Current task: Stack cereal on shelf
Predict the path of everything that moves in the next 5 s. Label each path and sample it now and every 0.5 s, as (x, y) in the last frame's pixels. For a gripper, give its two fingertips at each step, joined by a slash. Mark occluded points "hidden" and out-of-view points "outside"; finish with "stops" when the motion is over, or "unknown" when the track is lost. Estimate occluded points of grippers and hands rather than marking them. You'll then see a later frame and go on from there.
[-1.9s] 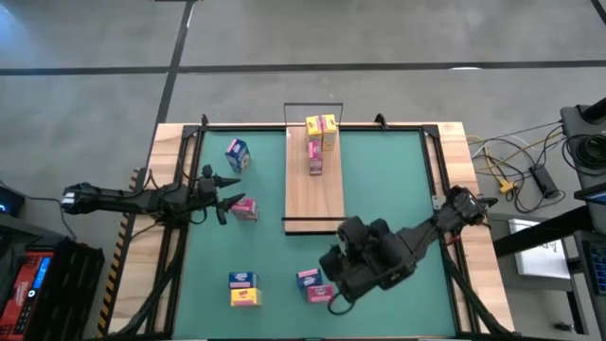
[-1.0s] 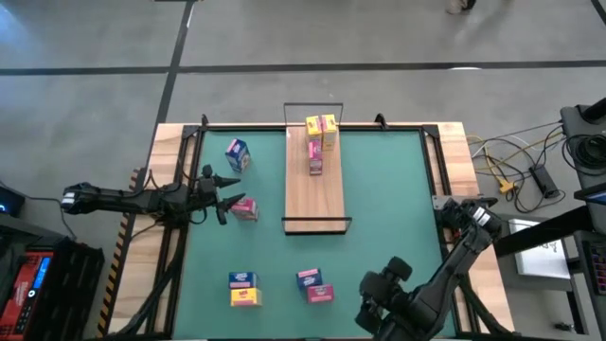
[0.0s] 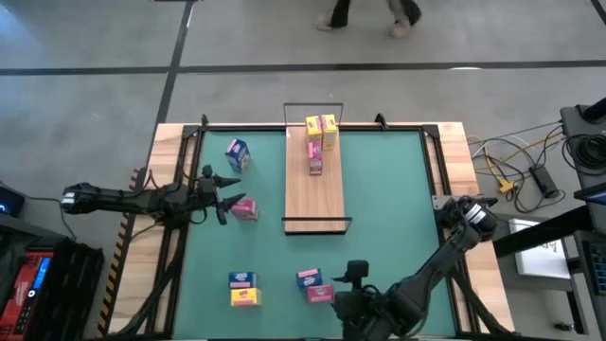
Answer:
pink cereal box: (320, 294) (318, 295) (317, 294) (316, 294) (316, 294) (317, 292) (318, 288) (332, 280) (354, 268) (373, 253) (388, 231)
blue cereal box: (310, 279) (309, 278) (309, 278) (309, 278) (309, 278) (309, 277) (309, 275) (309, 272) (309, 269) stops
robot's right gripper: (332, 303)/(334, 280) (322, 300)/(325, 276) (320, 300)/(323, 275) (321, 305)/(323, 279) (322, 301)/(324, 277) (324, 299)/(326, 280) (325, 296)/(326, 284) (336, 286)/(341, 276) (360, 279)/(368, 271) (380, 262)/(389, 256) (395, 239)/(405, 235)

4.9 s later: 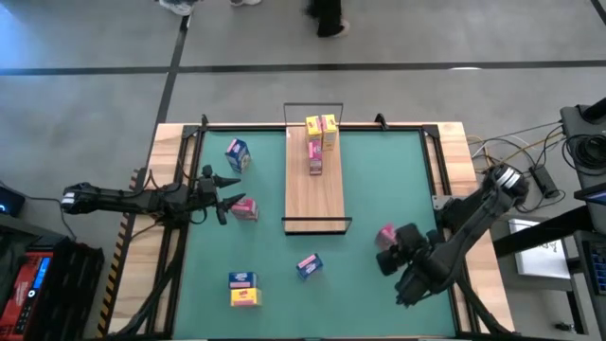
pink cereal box: (387, 238) (390, 206) (377, 183) (360, 173) (342, 166) hidden hidden hidden hidden (334, 163) (334, 163)
robot's right gripper: (392, 246)/(402, 242) (393, 212)/(403, 212) (377, 189)/(387, 191) (357, 177)/(367, 181) (342, 170)/(352, 173) (336, 165)/(346, 166) (332, 165)/(342, 166) (329, 167)/(344, 168) (326, 166)/(346, 165) (327, 161)/(346, 159) (325, 161)/(345, 159)

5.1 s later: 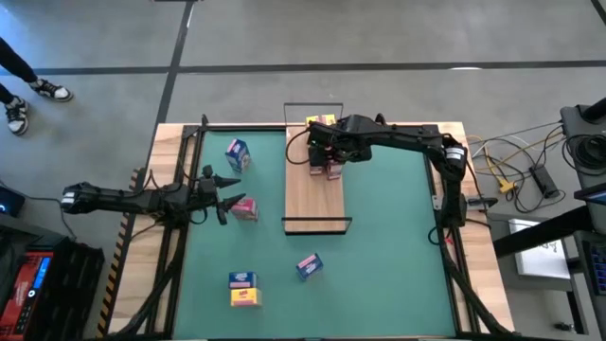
robot's right gripper: (325, 161)/(345, 159) (329, 161)/(342, 160) (328, 159)/(339, 158) (328, 157)/(339, 156) (327, 158)/(344, 156) (328, 165)/(350, 161) (337, 192)/(358, 181) (351, 220)/(365, 206) (348, 246)/(357, 230) (338, 279)/(342, 261) (330, 304)/(327, 285)

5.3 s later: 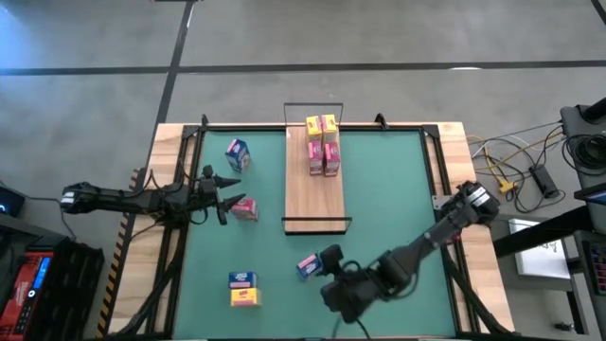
blue cereal box: (310, 267) (310, 267) (310, 267) (310, 267) (312, 265) hidden hidden (383, 232) (377, 208) (365, 194) (342, 191)
robot's right gripper: (322, 292)/(316, 275) (308, 277)/(301, 260) (308, 274)/(301, 258) (311, 274)/(306, 263) (314, 272)/(314, 263) (332, 274)/(333, 266) (357, 262)/(361, 256) (377, 238)/(383, 233) (380, 203)/(387, 201) (365, 194)/(372, 194) (340, 193)/(348, 193)

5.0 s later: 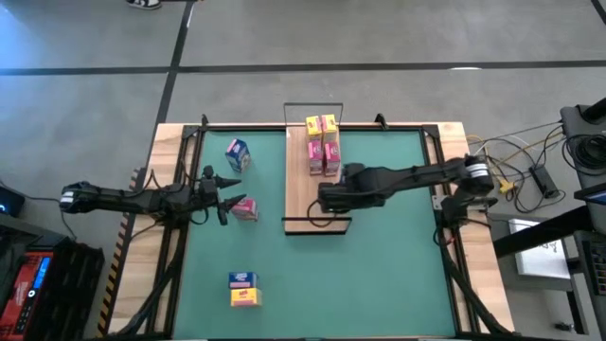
blue cereal box: (342, 191) (328, 193) (323, 194) stops
robot's right gripper: (340, 193)/(348, 193) (326, 193)/(334, 193) (318, 190)/(326, 190) (316, 187)/(324, 187) (315, 188)/(322, 187) (313, 190)/(324, 189) (310, 190)/(327, 188) (311, 192)/(335, 189) (317, 198)/(342, 192) (344, 219)/(361, 208) (358, 223)/(367, 208)

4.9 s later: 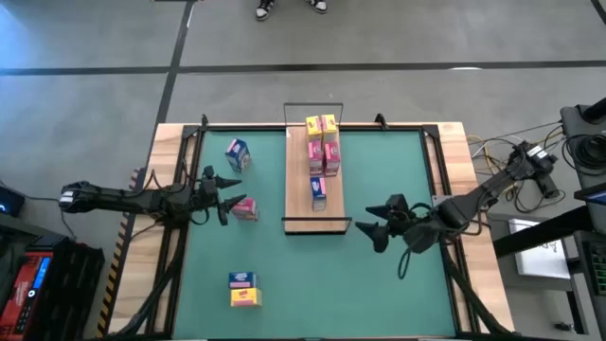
robot's left gripper: (242, 182)/(246, 194) (242, 182)/(246, 194) (242, 182)/(246, 194) (242, 182)/(246, 194) (242, 182)/(246, 194) (242, 182)/(246, 194) (242, 182)/(246, 194) (244, 184)/(246, 196) (238, 173)/(241, 184) (234, 165)/(239, 174) (232, 158)/(239, 164)
robot's right gripper: (355, 223)/(365, 209) (368, 224)/(372, 206) (373, 221)/(376, 202) (372, 214)/(377, 196) (371, 209)/(376, 191) stops

